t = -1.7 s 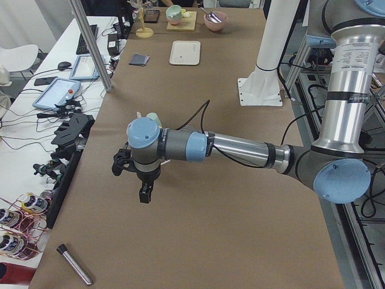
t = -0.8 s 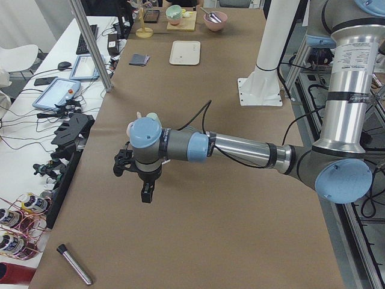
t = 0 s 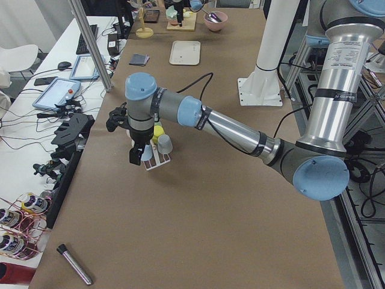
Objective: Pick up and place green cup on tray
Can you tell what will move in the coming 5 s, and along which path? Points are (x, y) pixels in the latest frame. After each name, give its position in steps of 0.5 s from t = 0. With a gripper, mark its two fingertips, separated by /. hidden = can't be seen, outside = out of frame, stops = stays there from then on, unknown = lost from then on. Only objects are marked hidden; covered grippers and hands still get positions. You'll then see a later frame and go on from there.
robot's left gripper: (138, 165)/(147, 146) (133, 126)/(145, 112) (142, 99)/(156, 90) (147, 91)/(165, 94) (152, 89)/(166, 99) (150, 97)/(160, 107) (155, 104)/(163, 113) (155, 112)/(163, 122) (153, 115)/(161, 124) (153, 115)/(160, 124) (151, 117)/(159, 126)
robot's right gripper: (182, 27)/(184, 21) (180, 36)/(181, 30) (182, 40)/(183, 35) (185, 42)/(185, 38) (186, 43)/(186, 39) (186, 43)/(187, 41) (187, 43)/(187, 42) (187, 43)/(187, 42) (186, 42)/(186, 41) (184, 37)/(184, 37) (183, 34)/(183, 34)

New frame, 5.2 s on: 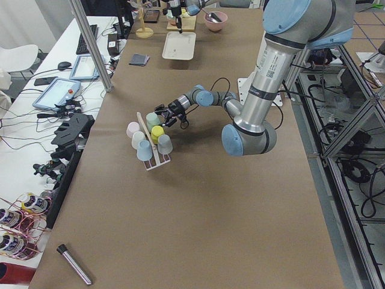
light green cup: (153, 121) (153, 121) (152, 121) (149, 116) (144, 105) (145, 88) (151, 77) (166, 75) (182, 74) (187, 77) (190, 81)
cream rectangular tray: (179, 46) (178, 55) (177, 65) (180, 75) (186, 87) (190, 93) (192, 97) stops
robot's left gripper: (150, 119)/(157, 128) (147, 121)/(155, 130) (146, 119)/(153, 128) (145, 118)/(150, 125) (137, 103)/(142, 111) (133, 81)/(138, 92) (143, 75)/(148, 86) (159, 77)/(167, 82) (177, 74)/(186, 75) (187, 78)/(196, 77) (189, 79)/(198, 77)
robot's right gripper: (182, 34)/(182, 34) (177, 38)/(177, 38) (178, 48)/(178, 48) (182, 62)/(182, 62) (188, 71)/(188, 71) (192, 78)/(192, 78) (193, 80)/(193, 80) (188, 77)/(189, 74) (182, 65)/(183, 61) (186, 52)/(185, 48) (189, 38)/(187, 34)

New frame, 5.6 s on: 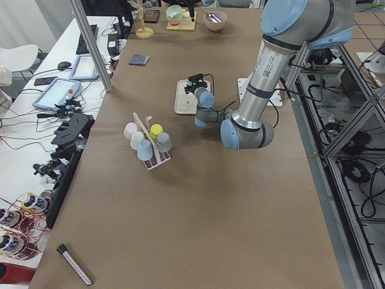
robot's left gripper: (188, 85)/(197, 83) (190, 87)/(199, 84) (190, 87)/(199, 84) (190, 87)/(199, 84) (189, 87)/(200, 84) (186, 80)/(199, 77) (168, 71)/(181, 67) (143, 74)/(156, 68) (142, 104)/(152, 91) (141, 170)/(143, 150) (156, 208)/(156, 186)
robot's right gripper: (194, 22)/(192, 18) (200, 15)/(198, 10) (202, 11)/(202, 6) (203, 9)/(203, 4) (203, 8)/(204, 4) (202, 8)/(204, 4) (201, 8)/(202, 3) stops

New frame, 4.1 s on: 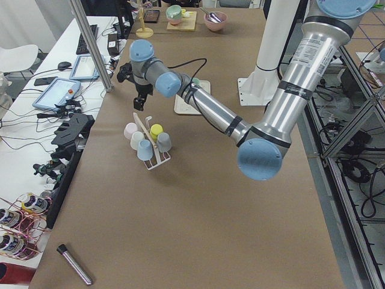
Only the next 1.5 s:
robot's left gripper: (141, 113)/(150, 98) (143, 178)/(144, 158) (157, 210)/(158, 188) (158, 214)/(160, 192)

